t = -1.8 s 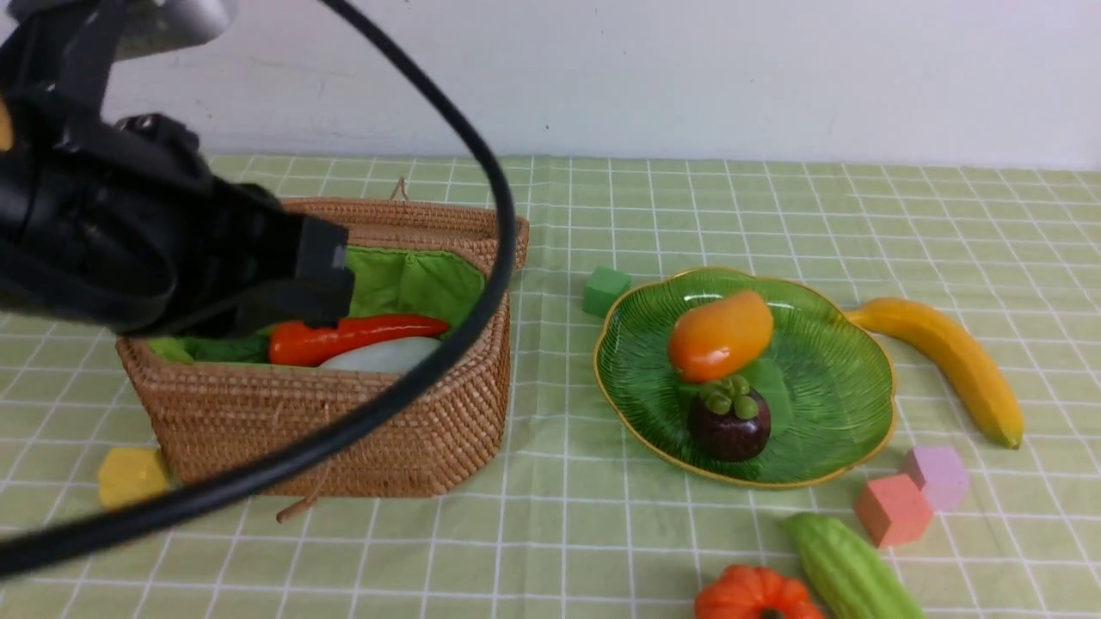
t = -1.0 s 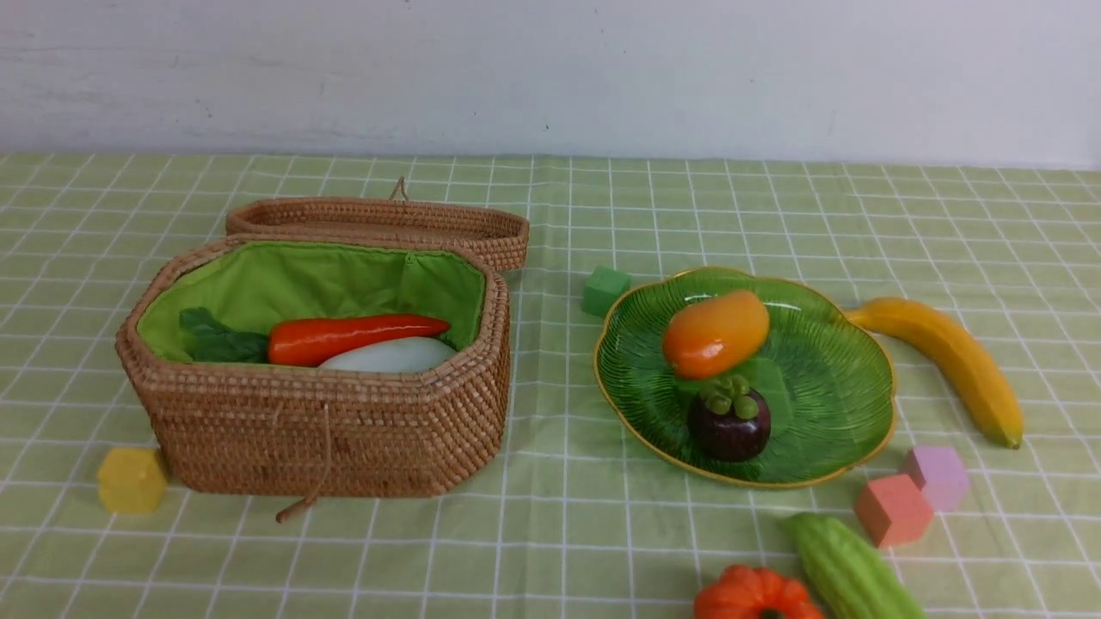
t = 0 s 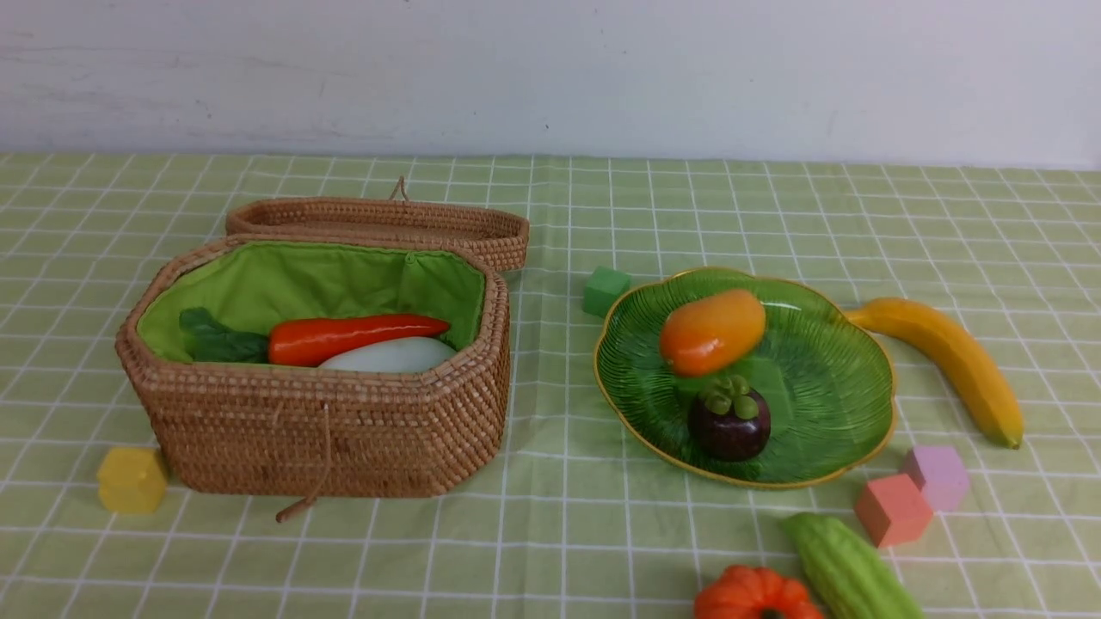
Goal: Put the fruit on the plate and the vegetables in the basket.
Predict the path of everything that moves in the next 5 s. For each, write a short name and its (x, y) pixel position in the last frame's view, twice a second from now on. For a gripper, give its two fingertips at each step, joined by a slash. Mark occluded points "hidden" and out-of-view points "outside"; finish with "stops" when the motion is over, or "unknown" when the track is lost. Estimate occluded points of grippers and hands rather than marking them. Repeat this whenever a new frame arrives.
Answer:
robot's right gripper: outside outside outside outside outside outside outside outside outside (988, 323)/(1028, 323) (946, 254)/(1006, 257)

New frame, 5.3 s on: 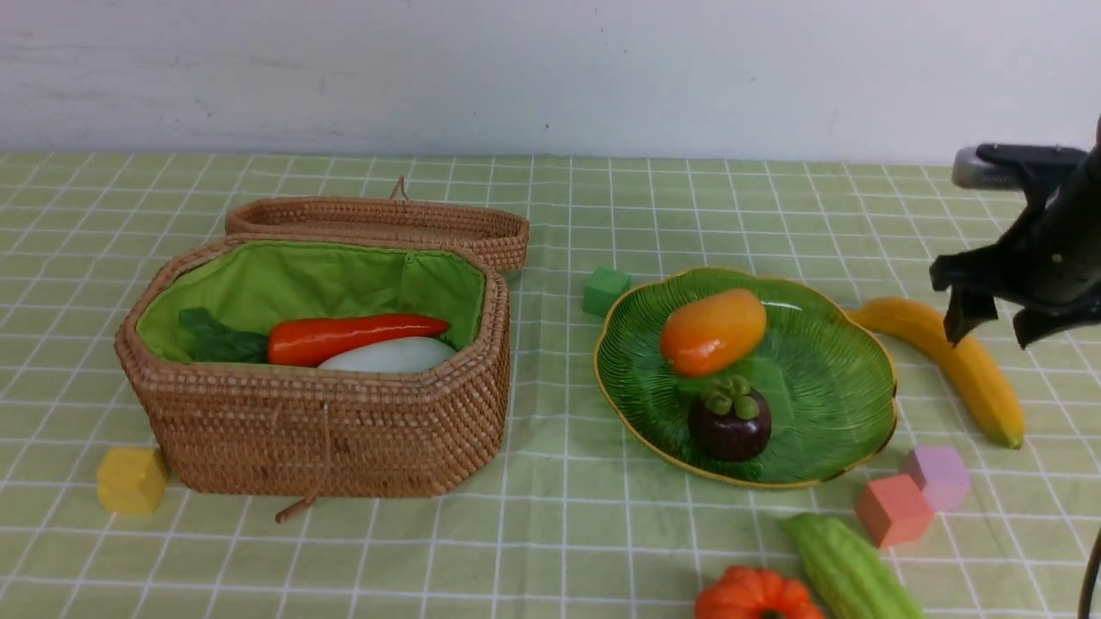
yellow banana: (953, 356) (956, 297) (921, 264) (836, 327) (800, 385) stops
green bitter gourd: (855, 578) (855, 578) (855, 578) (855, 578) (855, 578) (855, 578) (873, 578) (752, 482) (537, 321) (403, 246) (391, 299)
robot's right gripper: (944, 325)/(1010, 326) (944, 400)/(980, 401) (911, 294)/(952, 309) (801, 370)/(837, 398) (806, 374)/(890, 408) (885, 553)/(969, 543) (841, 604)/(914, 588) (840, 595)/(900, 585) (577, 161)/(628, 142) (360, 314)/(405, 297) (377, 276)/(445, 241)

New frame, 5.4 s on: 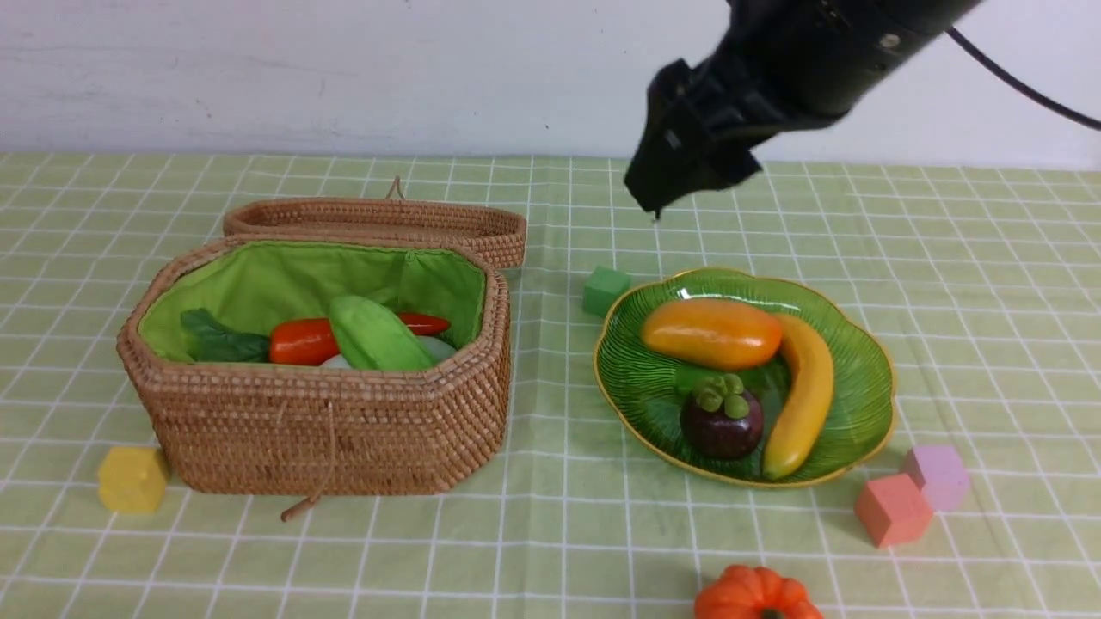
orange pumpkin: (759, 607) (759, 607) (759, 611) (754, 614) (712, 493) (423, 263) (427, 309) stops
robot's right gripper: (638, 196)/(709, 149) outside/(820, 574) outside/(782, 603) outside/(767, 615) (718, 467)/(727, 463) (435, 226)/(444, 223) (420, 246)/(461, 231) (548, 121)/(626, 88) (840, 286)/(840, 286) (983, 368)/(984, 368) outside

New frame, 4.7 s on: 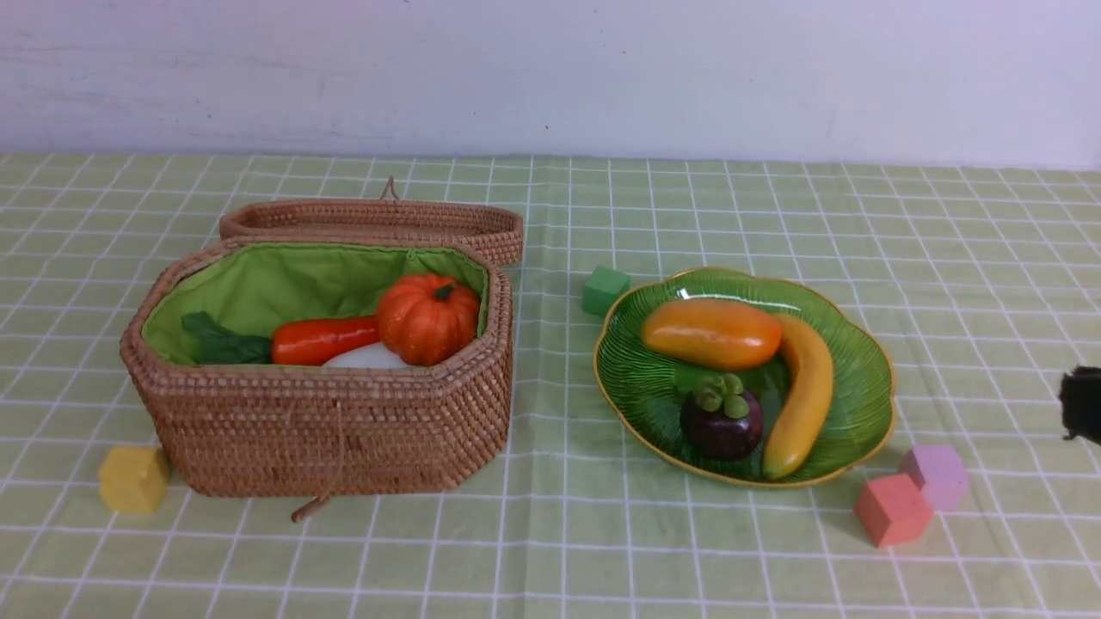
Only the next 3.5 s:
robot's right gripper: (1067, 397)/(1068, 396) outside outside outside outside stops

